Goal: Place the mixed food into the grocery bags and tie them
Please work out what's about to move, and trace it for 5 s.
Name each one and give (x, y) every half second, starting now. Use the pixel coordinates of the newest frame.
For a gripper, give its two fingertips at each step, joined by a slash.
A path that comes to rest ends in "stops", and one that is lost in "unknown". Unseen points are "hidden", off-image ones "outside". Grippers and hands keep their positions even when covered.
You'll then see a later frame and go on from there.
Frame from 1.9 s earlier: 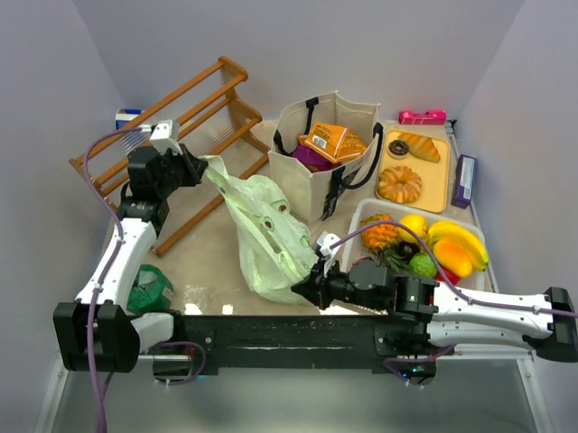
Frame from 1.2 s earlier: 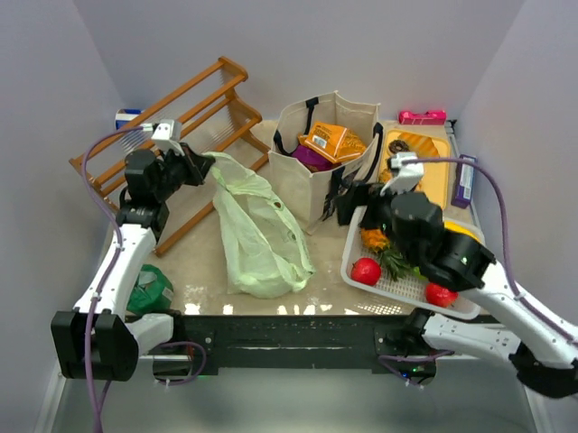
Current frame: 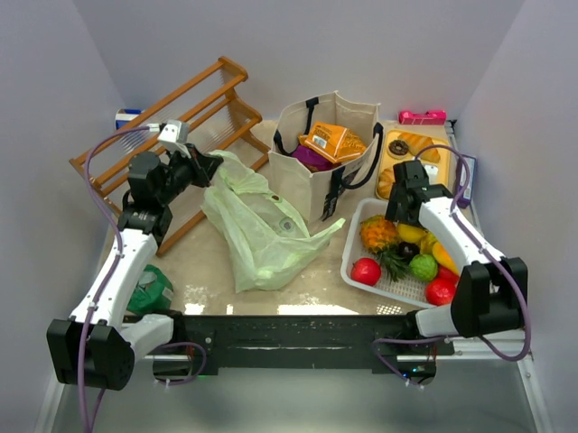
light green plastic bag: (263, 229) (263, 229) (264, 229) (263, 229) (259, 234) (255, 239) stops
yellow lemon: (411, 229) (384, 204) (309, 202) (278, 207) (269, 225) (263, 249) hidden hidden hidden hidden hidden
red pomegranate: (366, 272) (366, 272) (366, 272) (366, 272) (366, 272) (366, 272) (366, 272) (366, 272) (365, 272) (370, 268) (318, 241)
robot's left gripper: (221, 158)/(221, 158) (224, 159)/(224, 159) (227, 160)/(227, 160) (228, 160)/(228, 160) (229, 160)/(229, 160) (230, 161)/(230, 161) stops
robot's right gripper: (398, 219)/(427, 225) (406, 214)/(427, 219) (291, 193)/(312, 190) (266, 202)/(286, 197) (251, 223)/(268, 216) (250, 229)/(276, 217) (309, 205)/(339, 200) (367, 245)/(391, 252) (356, 264)/(379, 274) (360, 264)/(381, 274) (316, 235)/(338, 235)

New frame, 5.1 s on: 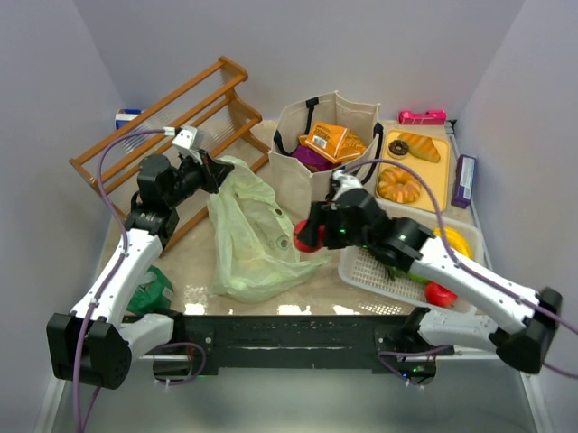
red pomegranate: (309, 236) (278, 230) (273, 233) (268, 237) stops
bunch of bananas: (450, 252) (450, 252) (450, 252) (450, 252) (450, 252) (450, 252) (450, 252) (443, 247) (386, 211) (319, 208) (265, 222)
robot's right gripper: (300, 235)/(322, 233) (267, 229)/(290, 225) (251, 242)/(275, 235) (253, 235)/(283, 226) (371, 214)/(402, 221) (407, 231)/(428, 242) (414, 241)/(430, 252) (425, 235)/(427, 236) (404, 191)/(407, 192) (315, 227)/(317, 226) (254, 242)/(256, 241)

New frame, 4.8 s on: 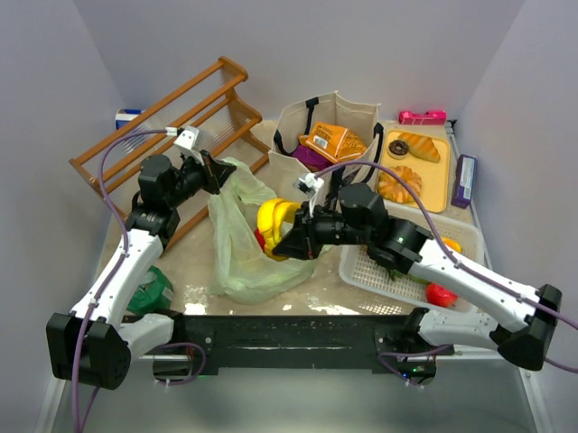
light green plastic bag: (256, 239) (256, 239) (257, 230) (254, 226) (252, 227) (250, 227) (250, 227) (256, 216) (270, 210) (276, 220) (276, 220)
red pomegranate: (266, 238) (267, 240) (269, 230) (266, 224) (264, 228) (264, 233) (264, 233) (264, 233) hidden hidden hidden
bunch of bananas: (276, 226) (252, 217) (262, 210) (259, 208) (260, 213) (262, 218) (262, 218) (266, 209) (273, 201) (276, 206) (276, 206)
robot's left gripper: (235, 166)/(235, 166) (235, 166)/(235, 166) (235, 166)/(235, 166) (239, 167)/(239, 167) (236, 165)/(236, 165) (233, 165)/(233, 165) (233, 165)/(233, 165) (217, 149)/(217, 149) (209, 148)/(209, 148) (197, 157)/(225, 170) (194, 164)/(219, 173)
robot's right gripper: (274, 249)/(275, 247) (247, 233)/(248, 232) (254, 225)/(256, 225) (247, 211)/(249, 211) (234, 214)/(253, 211) (262, 208)/(287, 206) (297, 207)/(323, 209) (308, 195)/(309, 195) (314, 162)/(314, 162) (321, 184)/(322, 183) (322, 185)/(323, 185)

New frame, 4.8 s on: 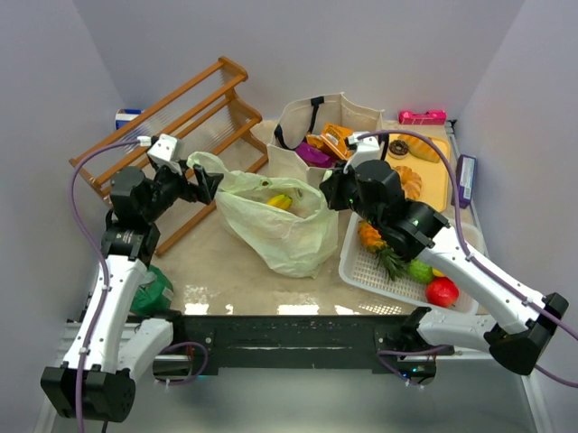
orange mango: (444, 258) (444, 258) (444, 258) (444, 258) (440, 253) (443, 225) (330, 174) (278, 171) (284, 205) (292, 244) (289, 253)
robot's left gripper: (192, 162)/(221, 174) (211, 167)/(211, 167) (218, 176)/(218, 176) (225, 179)/(225, 179) stops
robot's right gripper: (322, 184)/(322, 184) (317, 189)/(345, 185) (403, 191)/(436, 205) (427, 221)/(458, 240) (428, 246)/(456, 264) (434, 235)/(451, 248) (335, 146)/(355, 149) (260, 183)/(278, 180) (274, 202)/(293, 196) (271, 204)/(301, 196) (384, 165)/(418, 174)

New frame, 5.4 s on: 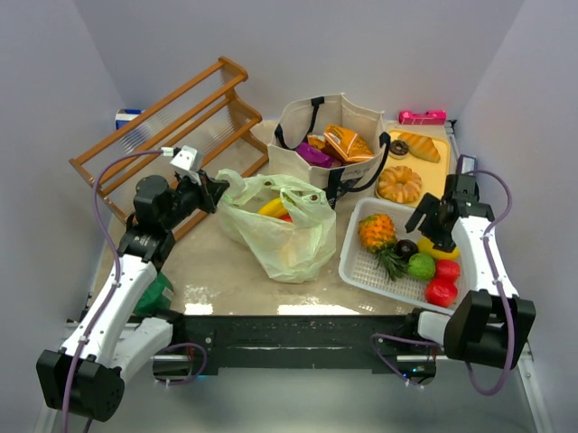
dark purple round fruit: (406, 251) (405, 250) (403, 250) (418, 218) (299, 178) (256, 187) hidden hidden hidden hidden hidden
robot's right gripper: (409, 231)/(433, 246) (397, 240)/(423, 253) (394, 245)/(414, 254) (411, 208)/(432, 219) (296, 167)/(320, 164) (242, 185)/(266, 176) (276, 191)/(301, 183) (261, 189)/(294, 176) (240, 207)/(263, 184) (234, 204)/(247, 190) (234, 193)/(234, 192)

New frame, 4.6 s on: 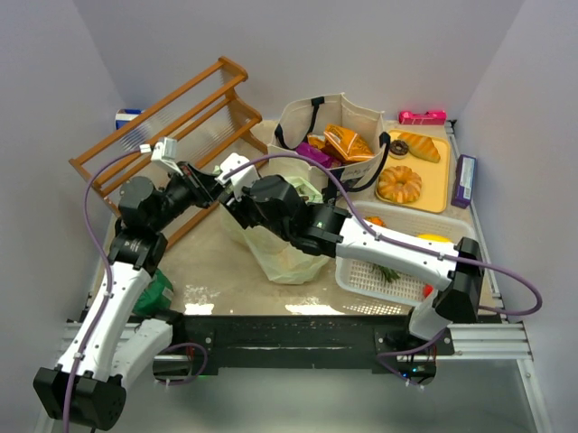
light green plastic bag: (280, 224) (280, 225) (280, 231) (282, 238) (281, 242) (281, 244) (276, 242) (273, 238) (272, 237) (271, 235) (271, 230)
orange mango: (289, 253) (289, 258) (291, 276) (293, 281) (293, 282) (293, 284) (292, 282) (292, 281) (291, 281) (290, 281) hidden
robot's left gripper: (232, 177)/(232, 177) (222, 177)/(235, 178) (207, 167)/(234, 192) (249, 163)/(259, 197) (268, 167)/(272, 199) (275, 188)/(275, 188) (264, 176)/(264, 176) (250, 170)/(250, 170) (247, 169)/(247, 169) (244, 167)/(244, 167) (216, 156)/(216, 156)
robot's right gripper: (231, 204)/(243, 190) (239, 189)/(239, 189) (269, 157)/(269, 157) (268, 168)/(268, 168) (258, 176)/(258, 176) (259, 172)/(259, 172) (279, 168)/(304, 143) (277, 216)/(292, 195) (265, 243)/(273, 215) (281, 229)/(281, 229) (305, 179)/(305, 179)

